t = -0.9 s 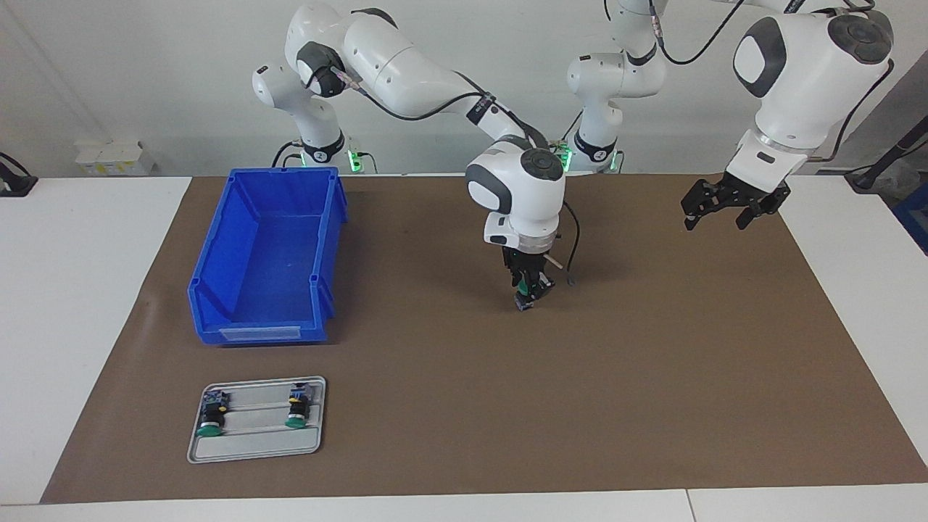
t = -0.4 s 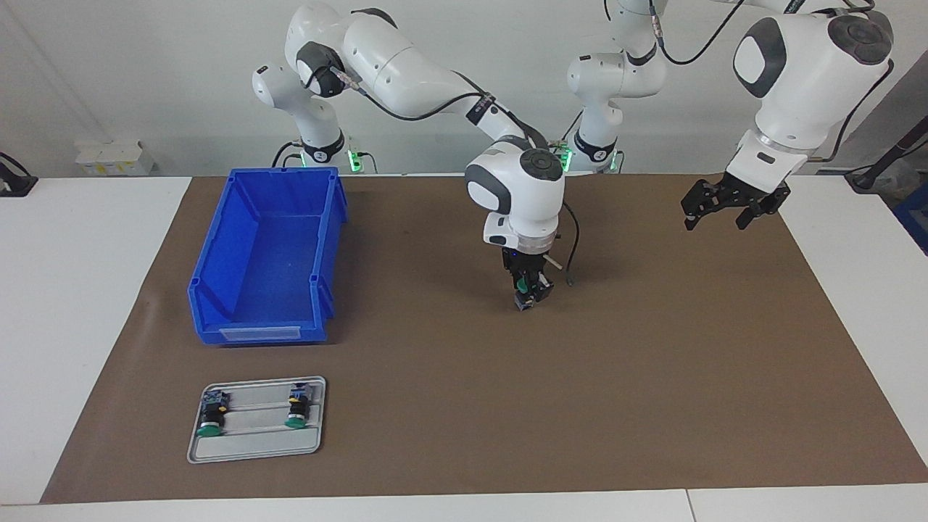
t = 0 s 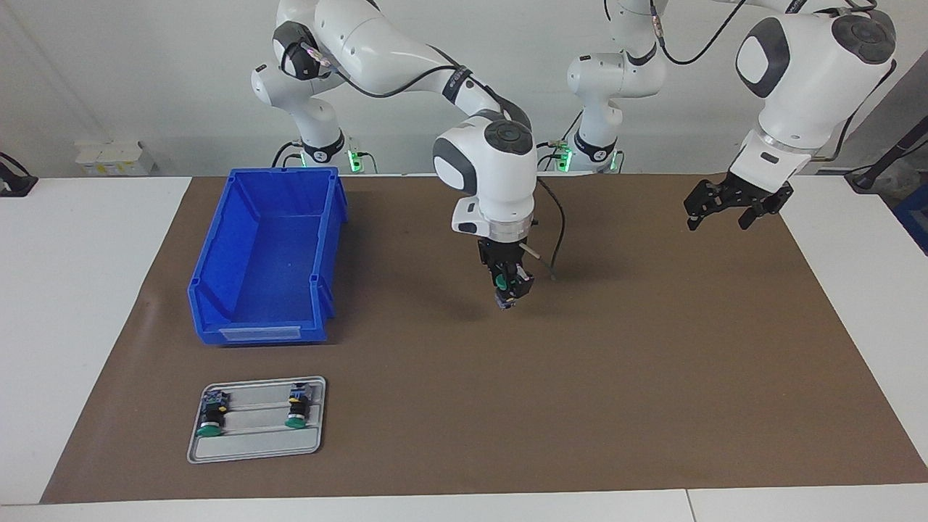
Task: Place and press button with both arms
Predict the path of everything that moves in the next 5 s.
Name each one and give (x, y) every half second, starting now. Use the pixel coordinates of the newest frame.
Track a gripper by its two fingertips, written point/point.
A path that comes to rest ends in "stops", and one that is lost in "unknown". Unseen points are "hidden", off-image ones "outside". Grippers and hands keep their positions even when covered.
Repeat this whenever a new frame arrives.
green push button: (503, 293) (437, 275) (372, 255) (301, 246) (258, 264) (258, 290) (271, 303) stops
robot's right gripper: (499, 287)/(510, 299) (440, 271)/(452, 281) (352, 244)/(367, 252) (281, 232)/(299, 237) (236, 259)/(255, 261) (248, 292)/(266, 292) (259, 304)/(276, 303) (251, 303)/(287, 301) (228, 284)/(272, 286) (211, 241)/(260, 245) (207, 212)/(261, 215)

